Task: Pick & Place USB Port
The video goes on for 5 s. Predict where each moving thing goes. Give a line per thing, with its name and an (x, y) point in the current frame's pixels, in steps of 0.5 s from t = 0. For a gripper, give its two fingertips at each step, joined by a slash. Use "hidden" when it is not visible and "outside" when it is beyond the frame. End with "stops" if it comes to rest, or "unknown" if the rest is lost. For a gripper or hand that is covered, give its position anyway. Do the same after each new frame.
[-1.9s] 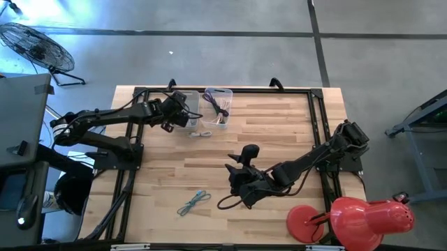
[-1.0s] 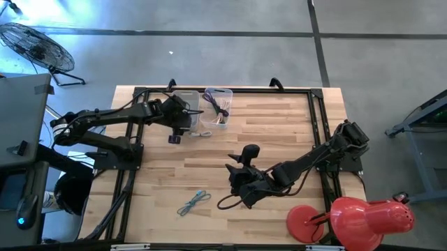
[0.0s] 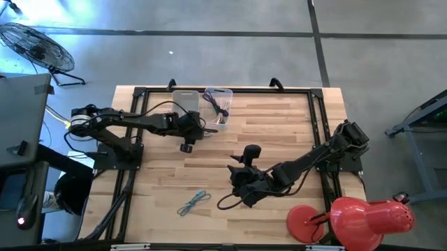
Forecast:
white USB cable: (200, 135) hidden hidden hidden hidden hidden hidden (186, 116) stops
robot's left gripper: (201, 130)/(199, 137) (201, 131)/(199, 138) (203, 130)/(201, 137) (203, 132)/(202, 138) (203, 133)/(203, 134) (204, 142)/(204, 142) (195, 125)/(195, 125) (178, 106)/(178, 106) (184, 105)/(183, 107) (184, 105)/(183, 110) (181, 120)/(179, 127)

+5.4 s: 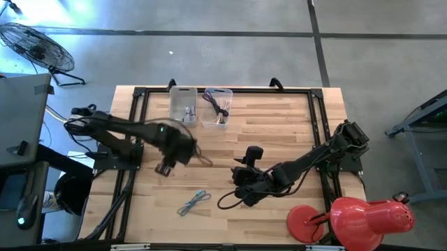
robot's left gripper: (178, 156)/(175, 162) (188, 184)/(185, 191) (188, 194)/(185, 201) (192, 193)/(188, 199) (191, 196)/(188, 203) (191, 198)/(191, 205) (192, 190)/(193, 197) (191, 195)/(191, 202) (192, 194)/(192, 201) (196, 191)/(196, 198) (198, 198)/(199, 204)
robot's right gripper: (232, 168)/(235, 159) (232, 168)/(234, 160) (232, 173)/(234, 164) (231, 177)/(233, 168) (231, 177)/(233, 168) (231, 180)/(232, 171) (233, 185)/(234, 175) (234, 184)/(235, 175) (234, 184)/(236, 175) (243, 181)/(246, 171) (249, 186)/(251, 177)

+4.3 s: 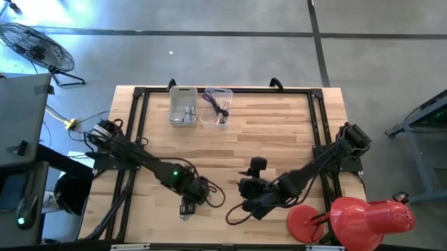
robot's left gripper: (195, 190)/(194, 198) (194, 194)/(195, 201) (194, 197)/(195, 203) (193, 195)/(194, 202) (197, 198)/(198, 205) (195, 198)/(196, 205) (194, 198)/(194, 205) (198, 200)/(199, 207) (203, 199)/(204, 206) (201, 198)/(201, 204) (194, 196)/(196, 203)
robot's right gripper: (238, 183)/(239, 173) (247, 184)/(249, 174) (252, 189)/(254, 180) (254, 191)/(256, 182) (254, 192)/(256, 182) (254, 192)/(256, 183) (254, 192)/(256, 183) (255, 194)/(257, 185) stops

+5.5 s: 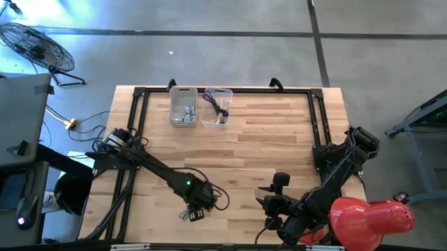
teal USB cable: (194, 207) hidden hidden hidden (186, 149) (186, 158) (187, 167) (195, 167) (203, 165) (203, 162) (203, 151)
robot's left gripper: (194, 198)/(195, 205) (191, 201)/(192, 208) (191, 200)/(191, 201) (198, 172)/(198, 173) (187, 147)/(187, 147) (190, 163)/(189, 164) (189, 169)/(189, 170) (196, 170)/(196, 171) (204, 166)/(204, 166) (207, 163)/(205, 167) (194, 151)/(192, 156)
robot's right gripper: (257, 197)/(259, 187) (259, 199)/(261, 190) (260, 200)/(261, 191) (256, 196)/(257, 187) (236, 197)/(236, 187) (220, 193)/(219, 183) (209, 173)/(208, 164) (204, 171)/(202, 161) (204, 169)/(202, 160) (205, 158)/(205, 156) (207, 147)/(207, 145)

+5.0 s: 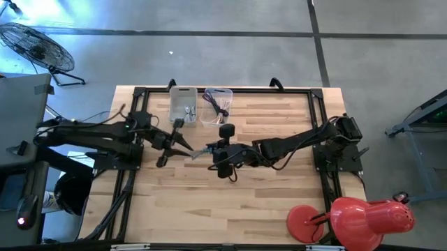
teal USB cable: (203, 151) (206, 121) (211, 99) (210, 104) (211, 111) stops
robot's left gripper: (194, 151)/(192, 156) (182, 131)/(182, 136) (183, 129)/(183, 134) (183, 130)/(183, 134) (183, 130)/(183, 135) (177, 121)/(177, 126) (168, 115)/(168, 116) (151, 105)/(151, 105) (146, 101)/(146, 101) (151, 106)/(151, 106) (153, 109)/(153, 109)
robot's right gripper: (207, 147)/(207, 145) (207, 114)/(208, 113) (213, 102)/(213, 101) (212, 107)/(213, 105) (208, 109)/(212, 102) (219, 103)/(222, 95) (248, 100)/(249, 100) (271, 102)/(271, 102) (312, 102)/(312, 102) (300, 123)/(300, 123) (286, 131)/(286, 131)

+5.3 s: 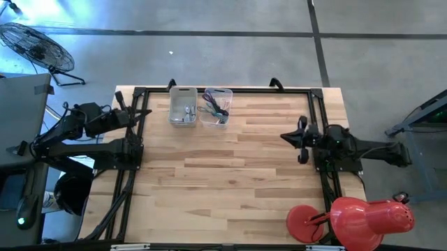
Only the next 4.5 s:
robot's left gripper: (153, 110)/(153, 110) (153, 111)/(153, 111) (161, 117)/(161, 117) (174, 126)/(174, 126) (179, 127)/(179, 127) (181, 133)/(181, 133) (181, 143)/(181, 143) stops

